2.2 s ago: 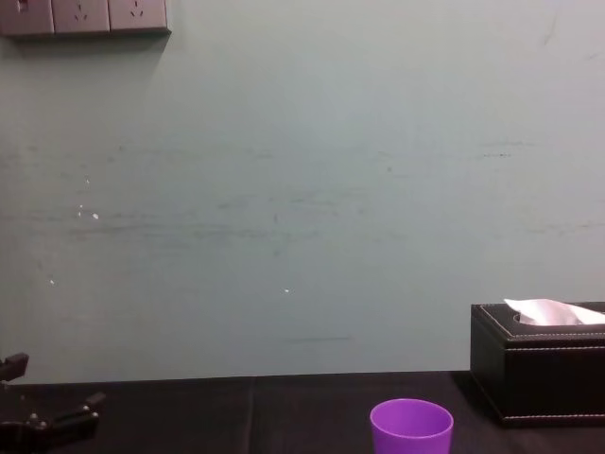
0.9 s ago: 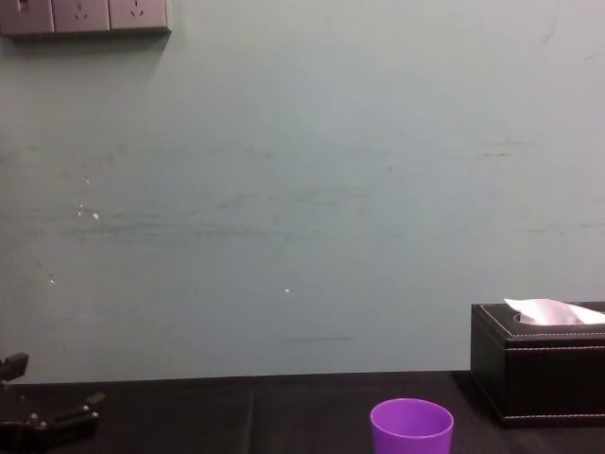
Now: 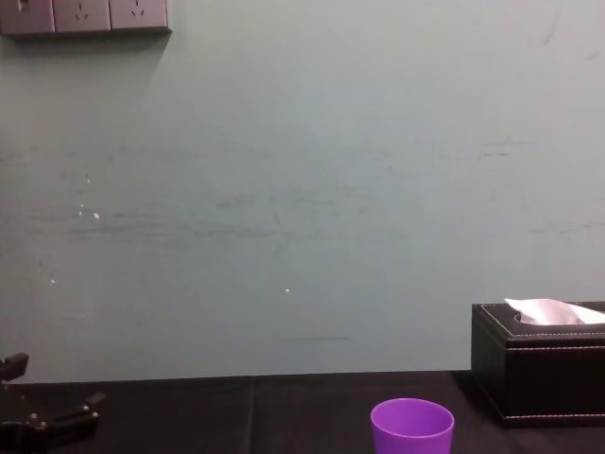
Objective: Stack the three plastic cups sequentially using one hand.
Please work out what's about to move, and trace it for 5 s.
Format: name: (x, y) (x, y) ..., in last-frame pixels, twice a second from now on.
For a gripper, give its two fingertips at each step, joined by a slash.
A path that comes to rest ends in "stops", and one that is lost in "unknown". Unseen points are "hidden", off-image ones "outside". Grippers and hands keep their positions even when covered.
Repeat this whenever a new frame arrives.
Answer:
lime green plastic cup: hidden hidden hidden (601, 420) (536, 357) (481, 348) (436, 352) (422, 357) (416, 363) (415, 372) (414, 385)
right gripper: outside outside outside (576, 410)/(603, 380) (502, 338)/(551, 316) (445, 329)/(497, 306) (400, 336)/(451, 311) (386, 343)/(435, 316) (380, 349)/(427, 322) (380, 360)/(426, 331) (379, 375)/(424, 344)

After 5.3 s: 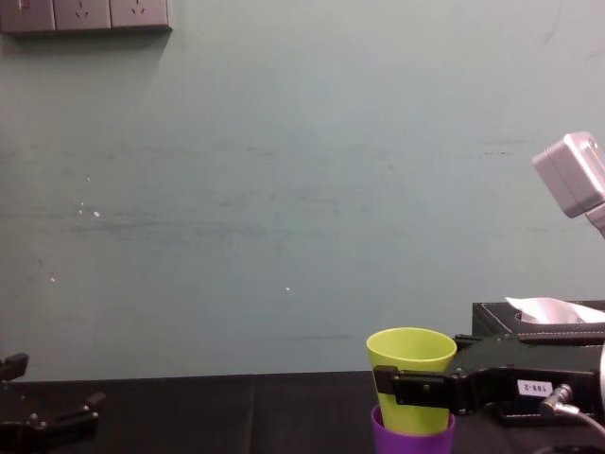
lime green plastic cup: (413, 389) (413, 417) (413, 440) stops
right gripper: (378, 379)/(423, 348) (376, 381)/(427, 347) (388, 383)/(442, 345) (444, 384)/(490, 340) outside outside outside outside outside outside outside

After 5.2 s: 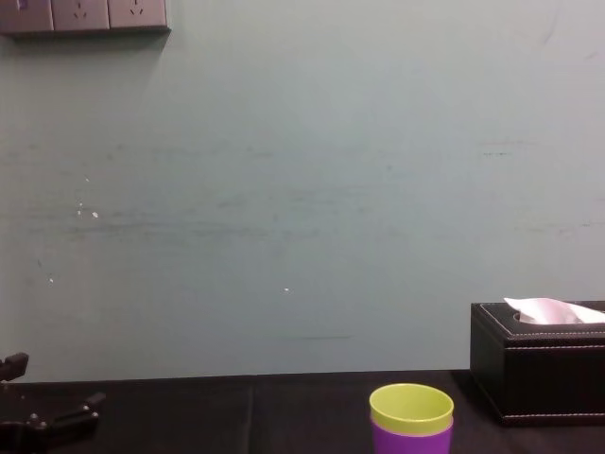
blue plastic cup: hidden (456, 452) (469, 360) (435, 326) (415, 340) (413, 346) (409, 360) (409, 368) (412, 428) stops
right gripper: outside (418, 452)/(473, 445) (435, 358)/(486, 327) (400, 322)/(446, 288) (381, 337)/(423, 303) (379, 342)/(422, 308) (375, 357)/(417, 323) (376, 365)/(417, 331) (372, 369)/(421, 330) (381, 366)/(431, 327) (427, 358)/(478, 322)

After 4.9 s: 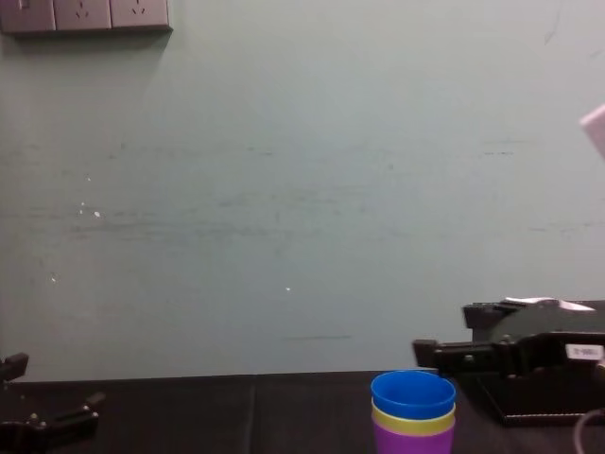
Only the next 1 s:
right gripper: (417, 354)/(467, 317) (470, 375)/(522, 341) (523, 397)/(576, 365)

